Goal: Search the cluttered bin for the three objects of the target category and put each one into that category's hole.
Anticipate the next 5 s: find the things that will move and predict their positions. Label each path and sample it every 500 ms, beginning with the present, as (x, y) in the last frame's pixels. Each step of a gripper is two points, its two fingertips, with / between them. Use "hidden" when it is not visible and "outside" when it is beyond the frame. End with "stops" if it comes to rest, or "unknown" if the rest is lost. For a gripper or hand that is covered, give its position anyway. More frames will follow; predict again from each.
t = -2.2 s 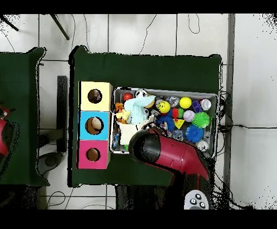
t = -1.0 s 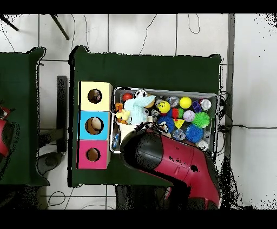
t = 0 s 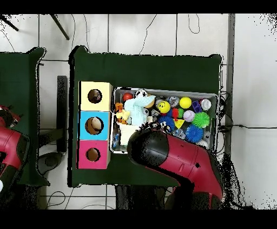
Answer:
purple spiky ball: hidden hidden hidden hidden (165, 121) (187, 116) (183, 125) stops
gripper: (161, 134)/(161, 134) (161, 133)/(161, 133) (161, 133)/(161, 133) (162, 132)/(162, 132) (161, 127)/(166, 136) (161, 127)/(167, 136) (162, 126)/(167, 135) (166, 118)/(171, 127) (173, 114)/(178, 122) (169, 115)/(174, 123) (159, 113)/(164, 120)

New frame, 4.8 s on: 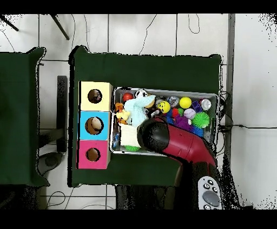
gripper: (159, 113)/(164, 120) (156, 115)/(161, 123) (158, 123)/(163, 131) (158, 130)/(163, 137) (157, 133)/(162, 140) (157, 136)/(163, 143) (158, 142)/(164, 148) (160, 146)/(163, 150) (162, 150)/(162, 150) (162, 149)/(162, 149) (159, 146)/(160, 147)

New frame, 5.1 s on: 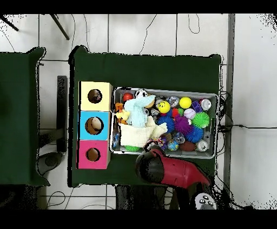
crushed multicolored can: (161, 144) (161, 145) (161, 145) (161, 145) (161, 145) (161, 144) (161, 143) (161, 142) (161, 141) (159, 135) (154, 123)
gripper: (157, 144)/(161, 148) (157, 144)/(163, 150) (159, 146)/(166, 152) (159, 146)/(165, 152) (159, 144)/(165, 150) (159, 143)/(164, 149) (162, 145)/(162, 145) (162, 144)/(162, 144) (164, 139)/(164, 139) (161, 134)/(161, 134) (157, 123)/(157, 123)

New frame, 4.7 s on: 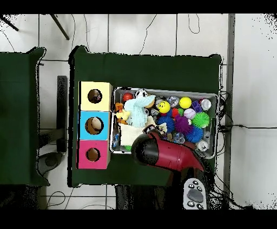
crushed multicolored can: (157, 132) (151, 118) (144, 105) (136, 92) (133, 84) hidden hidden hidden hidden hidden hidden
gripper: (160, 131)/(160, 131) (156, 116)/(156, 116) (149, 105)/(149, 105) (139, 92)/(139, 92) (136, 82)/(136, 82) (134, 74)/(134, 74) (126, 63)/(126, 63) (115, 58)/(115, 58) (101, 63)/(101, 63) (93, 72)/(93, 72) (97, 78)/(97, 78)

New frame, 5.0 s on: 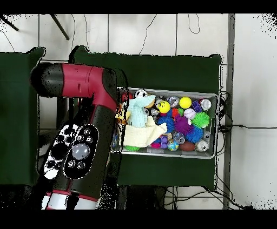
gripper: (97, 78)/(97, 78) (104, 87)/(104, 87) (109, 91)/(109, 91) (109, 87)/(109, 87) (108, 86)/(108, 86) (105, 87)/(105, 87) (104, 90)/(104, 90) (101, 86)/(106, 94) (98, 85)/(103, 94) (99, 89)/(99, 90) (99, 90)/(99, 90)

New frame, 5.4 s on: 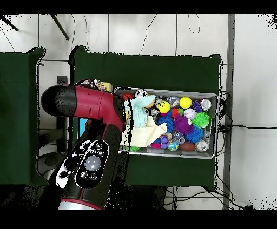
crushed multicolored can: (97, 87) (99, 87) (100, 86) (99, 86) (97, 86) (98, 86) (99, 87) (99, 87) (97, 86) (93, 85) (90, 84)
gripper: (100, 91)/(100, 91) (101, 92)/(101, 92) (101, 91)/(101, 91) (97, 92)/(99, 95) (96, 91)/(101, 98) (97, 93)/(99, 97) (96, 96)/(96, 96) (95, 97)/(95, 97) (90, 92)/(90, 92) (85, 89)/(85, 89) (84, 88)/(84, 88)

